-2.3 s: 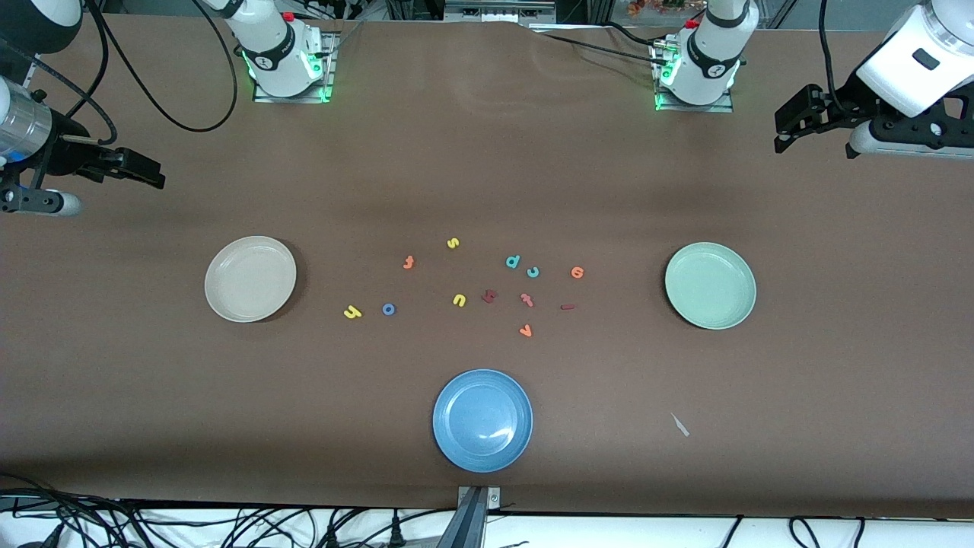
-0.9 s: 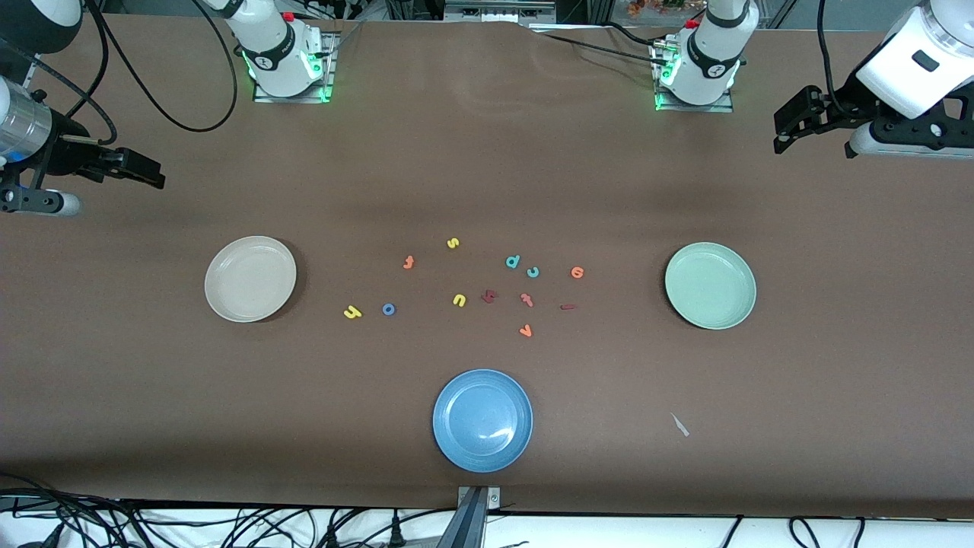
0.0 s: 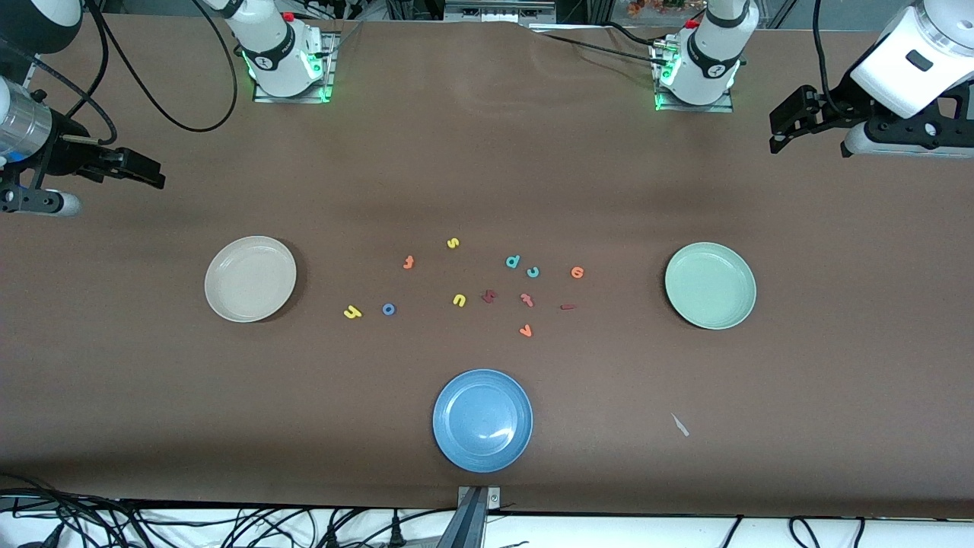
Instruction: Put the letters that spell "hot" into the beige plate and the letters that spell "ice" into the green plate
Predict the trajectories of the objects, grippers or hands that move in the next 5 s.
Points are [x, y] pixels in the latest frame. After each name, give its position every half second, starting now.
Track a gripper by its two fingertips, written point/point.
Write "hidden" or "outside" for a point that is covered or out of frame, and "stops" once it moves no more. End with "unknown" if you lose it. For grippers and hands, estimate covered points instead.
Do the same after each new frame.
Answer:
robot's left gripper: [774, 148]/[839, 151] [770, 147]/[835, 150] [768, 147]/[833, 150] [768, 147]/[832, 149] [768, 147]/[832, 149] [762, 146]/[826, 149] [740, 160]/[802, 163] [637, 237]/[689, 246] [584, 263]/[625, 285] [572, 285]/[597, 320] [557, 296]/[569, 321]
robot's right gripper: [106, 178]/[160, 183] [106, 178]/[160, 183] [106, 177]/[160, 183] [107, 175]/[161, 181] [112, 180]/[166, 180] [179, 198]/[229, 201] [279, 223]/[325, 233] [355, 252]/[396, 259] [386, 253]/[423, 261] [390, 252]/[424, 259] [395, 256]/[424, 262]

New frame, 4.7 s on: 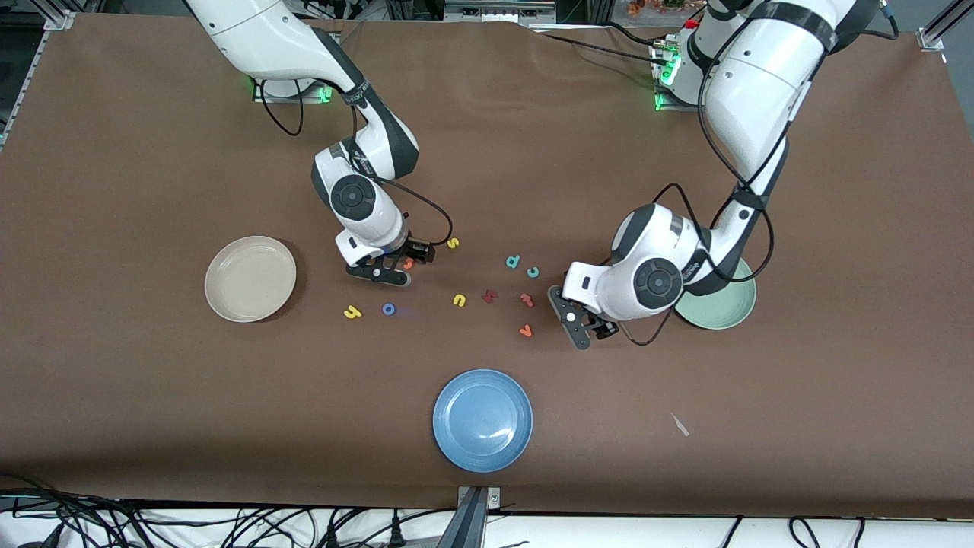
orange letter t: [408, 262] [408, 262] [407, 263] [393, 271] [311, 274] [258, 272] hidden hidden [239, 266] stops
robot's left gripper: [569, 287]/[587, 323] [562, 301]/[571, 322] [563, 301]/[571, 322] [563, 299]/[571, 320] [565, 307]/[566, 310] [563, 307]/[564, 309] [614, 312]/[615, 315] [695, 315]/[696, 318] [702, 288]/[704, 294] [700, 267]/[708, 303] [618, 245]/[637, 283]
robot's right gripper: [392, 253]/[423, 260] [397, 258]/[421, 263] [405, 261]/[413, 263] [393, 271]/[400, 273] [311, 281]/[319, 281] [238, 270]/[247, 269] [245, 272]/[282, 262] [299, 294]/[336, 273] [312, 318]/[345, 291] [330, 325]/[359, 299] [331, 327]/[356, 305]

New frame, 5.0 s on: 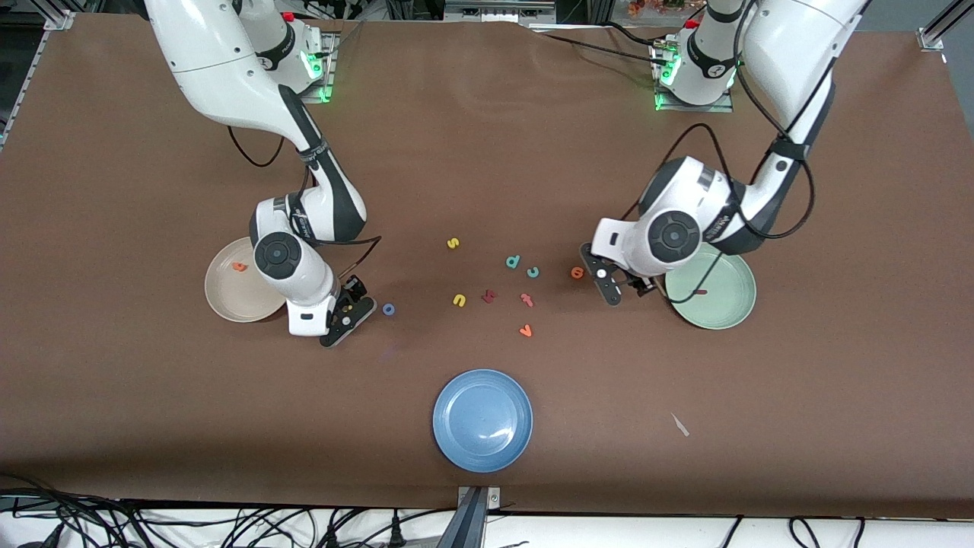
robot's left gripper: [613, 245]/[632, 281] [558, 237]/[586, 263] [569, 256]/[597, 270] [563, 261]/[588, 271] [569, 266]/[588, 273] [575, 270]/[585, 273] [600, 280]/[611, 284] [671, 280]/[681, 284] [703, 271]/[713, 276] [681, 264]/[715, 284] [612, 250]/[650, 270]
robot's right gripper: [332, 327]/[356, 305] [338, 325]/[356, 309] [346, 321]/[354, 314] [327, 320]/[336, 313] [273, 301]/[283, 295] [252, 288]/[269, 281] [258, 293]/[295, 281] [313, 292]/[352, 291] [361, 293]/[399, 299] [372, 304]/[406, 310] [378, 308]/[404, 312]

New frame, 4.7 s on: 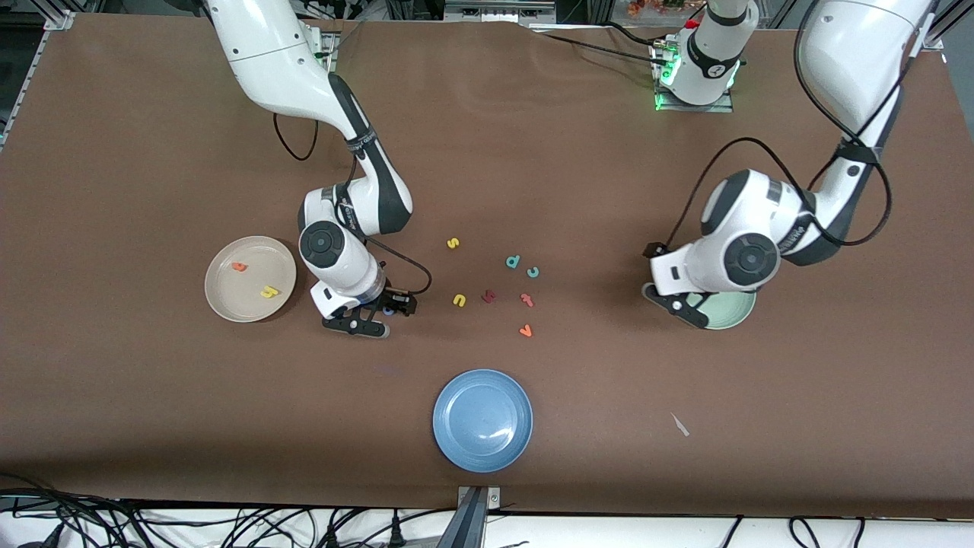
blue letter o: [388, 309] [388, 309] [388, 309] [388, 309] [388, 309] hidden hidden [258, 287] stops
robot's left gripper: [651, 258]/[687, 280] [569, 240]/[610, 252] [522, 244]/[557, 243] [508, 261]/[533, 256] [520, 271]/[542, 268] [522, 270]/[541, 267] [524, 270]/[541, 267] [529, 272]/[539, 270] [566, 276]/[577, 275] [642, 283]/[654, 284] [687, 276]/[697, 278]
robot's right gripper: [375, 307]/[406, 312] [379, 308]/[403, 312] [381, 309]/[401, 312] [384, 311]/[396, 313] [376, 308]/[388, 310] [303, 307]/[315, 306] [252, 289]/[264, 288] [236, 284]/[265, 282] [230, 282]/[270, 284] [239, 280]/[280, 284] [173, 255]/[219, 258]

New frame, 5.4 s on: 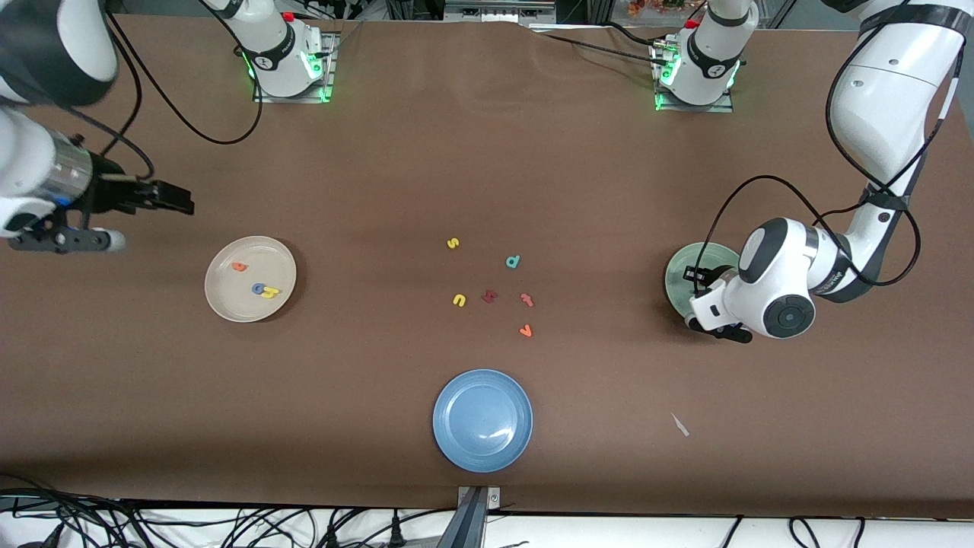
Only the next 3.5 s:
robot's left gripper: [695, 270]/[705, 273] [711, 272]/[725, 276] [703, 271]/[741, 282] [708, 279]/[751, 293] [719, 277]/[769, 295] [736, 257]/[795, 274] [783, 231]/[846, 240] [793, 218]/[856, 225]
robot's right gripper: [136, 208]/[188, 208] [106, 189]/[163, 189] stops

